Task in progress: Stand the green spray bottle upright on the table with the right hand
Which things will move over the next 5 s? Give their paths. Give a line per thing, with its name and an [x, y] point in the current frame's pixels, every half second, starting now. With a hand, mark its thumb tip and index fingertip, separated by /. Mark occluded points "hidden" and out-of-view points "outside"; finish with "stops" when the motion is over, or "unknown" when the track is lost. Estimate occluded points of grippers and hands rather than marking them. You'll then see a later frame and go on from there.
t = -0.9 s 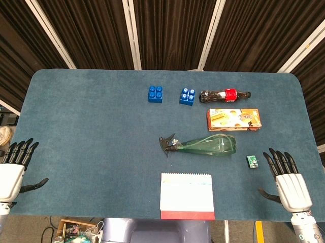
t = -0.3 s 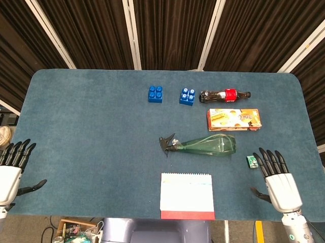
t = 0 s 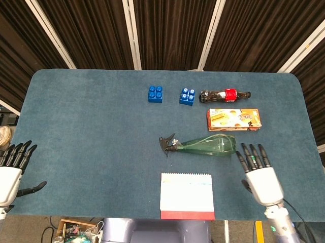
green spray bottle: [203, 145] [203, 145] [203, 145] [203, 143] [204, 143] [207, 139] [195, 139] [191, 137] [198, 136] [201, 138] [208, 138]
left robot hand: [47, 182]/[37, 145] [46, 182]/[36, 144] [45, 179]/[35, 142] [45, 175]/[36, 140] [45, 175]/[35, 140] [45, 175]/[35, 140] [45, 177]/[35, 141] [45, 178]/[36, 142] [47, 179]/[38, 143] stops
right robot hand: [242, 181]/[237, 151] [194, 155]/[193, 144] [179, 151]/[174, 137] [180, 142]/[177, 127] [183, 145]/[179, 127] [184, 141]/[182, 123] [178, 136]/[175, 120] [182, 141]/[180, 113] [189, 146]/[195, 107] [197, 145]/[210, 107] [200, 148]/[218, 111]

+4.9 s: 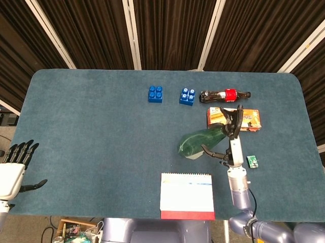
green spray bottle: [210, 136] [200, 145] [193, 148] [191, 150] [192, 150] [193, 150] [193, 149] [192, 148] stops
right robot hand: [202, 145]/[221, 108] [192, 157]/[207, 119] [187, 159]/[198, 123] [186, 161]/[196, 124] [187, 161]/[195, 126] [189, 161]/[196, 126] [190, 164]/[195, 125] [196, 166]/[199, 128] [205, 163]/[208, 130] [227, 157]/[230, 125] [263, 167]/[272, 133]

